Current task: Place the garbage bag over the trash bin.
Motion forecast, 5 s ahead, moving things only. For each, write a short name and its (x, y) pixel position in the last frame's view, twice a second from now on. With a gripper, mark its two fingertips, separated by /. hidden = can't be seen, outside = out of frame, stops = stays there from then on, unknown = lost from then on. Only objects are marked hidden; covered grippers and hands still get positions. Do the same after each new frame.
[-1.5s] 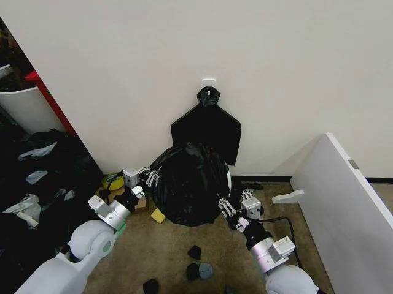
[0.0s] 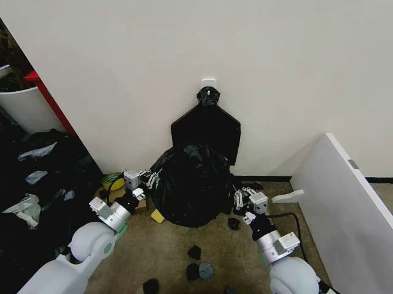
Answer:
black garbage bag liner: (192, 186) (192, 183) (192, 180) (192, 178) (193, 175) (193, 172) (193, 171) (194, 174) (196, 188) (200, 199) (205, 204)
pale round trash bin: (194, 187) (194, 185) (194, 183) (193, 181) (193, 178) (192, 175) (193, 175) (194, 177) (196, 190) (200, 200) (205, 204)
robot's left gripper: (163, 161)/(164, 162) (162, 161)/(163, 162) (163, 159)/(164, 160) (153, 148)/(154, 149) (154, 144)/(155, 145) (158, 147)/(159, 147) (159, 148)/(160, 148) (161, 149)/(162, 150) (162, 156)/(163, 156) (171, 176)/(172, 176) (177, 175)/(178, 176)
robot's right gripper: (232, 177)/(232, 177) (238, 178)/(238, 178) (240, 172)/(239, 172) (238, 173)/(230, 177) (228, 197)/(213, 217) (223, 195)/(208, 206) (218, 198)/(212, 203) (227, 200)/(226, 200) (260, 177)/(250, 181) (230, 166)/(223, 167) (210, 192)/(210, 192)

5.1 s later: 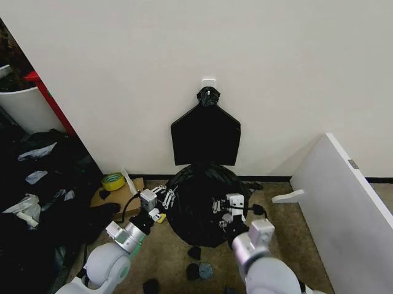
black garbage bag liner: (206, 205) (207, 208) (208, 210) (209, 212) (209, 213) (210, 212) (211, 213) (213, 215) (215, 217) (217, 224) (218, 228)
pale round trash bin: (206, 205) (206, 206) (207, 208) (208, 209) (208, 209) (209, 209) (210, 210) (210, 212) (211, 214) (214, 220) (215, 222)
robot's left gripper: (178, 176)/(179, 177) (187, 183)/(188, 184) (184, 182)/(185, 183) (183, 183)/(184, 183) (183, 183)/(184, 184) (185, 184)/(186, 185) (184, 184)/(185, 185) (185, 186)/(186, 187) (187, 189)/(188, 190) (189, 193)/(190, 194) (191, 196)/(192, 197)
robot's right gripper: (211, 192)/(211, 192) (217, 195)/(217, 195) (223, 187)/(223, 187) (202, 208)/(202, 208) (216, 203)/(216, 203) (200, 210)/(200, 210) (218, 200)/(218, 200) (203, 201)/(203, 202) (218, 196)/(218, 196) (204, 197)/(204, 197) (221, 191)/(220, 191)

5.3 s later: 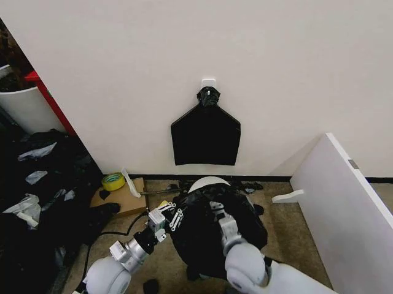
black garbage bag liner: (219, 229) (216, 226) (216, 224) (215, 222) (213, 215) (193, 189) (185, 174) (182, 172) (180, 170) (182, 168) (182, 171)
pale round trash bin: (215, 222) (213, 220) (213, 219) (212, 218) (211, 213) (194, 192) (189, 181) (186, 178) stops
robot's left gripper: (190, 195)/(191, 196) (187, 193)/(189, 194) (188, 192)/(189, 193) (188, 191)/(189, 192) (183, 186)/(184, 187) (160, 172)/(161, 172) (155, 174)/(156, 174) (149, 172)/(149, 171) (153, 171)/(153, 170) stops
robot's right gripper: (209, 196)/(209, 196) (207, 211)/(207, 211) (203, 199)/(203, 199) (204, 219)/(204, 219) (193, 194)/(192, 195) (185, 196)/(173, 214) (240, 177)/(215, 178) (235, 185)/(210, 187) (235, 183)/(210, 188) (238, 184)/(213, 190) (234, 178)/(212, 191)

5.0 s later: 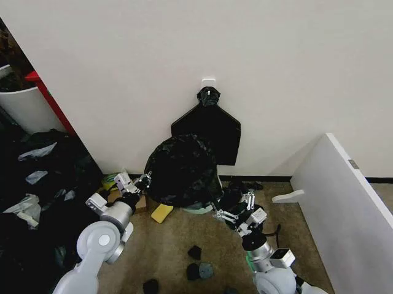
black garbage bag liner: (182, 171) (185, 170) (186, 170) (187, 172) (190, 194) (187, 207) (184, 216) (183, 220) (184, 218) (185, 217) (186, 211)
pale round trash bin: (185, 176) (188, 174) (189, 175) (190, 177) (192, 195) (189, 203) (188, 208) (188, 209) (188, 208) stops
robot's left gripper: (153, 169)/(153, 169) (154, 168)/(154, 167) (155, 168)/(156, 168) (157, 170)/(157, 169) (161, 172)/(162, 172) (160, 179)/(161, 180) (161, 191)/(162, 192) (161, 188)/(161, 189) (163, 186)/(164, 187) (166, 190)/(167, 191) (159, 184)/(160, 185)
robot's right gripper: (234, 178)/(212, 191) (232, 183)/(210, 195) (236, 181)/(216, 196) (232, 185)/(218, 205) (251, 159)/(238, 173) (240, 168)/(222, 190) (233, 176)/(215, 195) (233, 181)/(216, 202) (228, 181)/(211, 202) (229, 174)/(211, 192) (236, 166)/(217, 184)

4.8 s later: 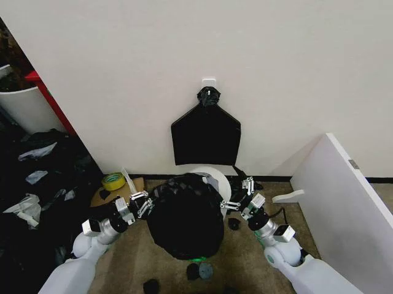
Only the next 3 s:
black garbage bag liner: (185, 216) (186, 204) (189, 204) (193, 213) stops
pale round trash bin: (190, 210) (189, 203) (190, 207) (192, 215) (194, 218) stops
robot's left gripper: (165, 189)/(166, 190) (157, 178)/(157, 178) (161, 186)/(162, 186) (167, 200)/(168, 200) (167, 207)/(172, 206) (156, 198)/(173, 196) (126, 162)/(155, 163)
robot's right gripper: (231, 168)/(212, 186) (246, 158)/(226, 174) (246, 151)/(217, 166) (243, 154)/(215, 169) (243, 156)/(215, 169) (244, 156)/(216, 169) (275, 160)/(246, 162)

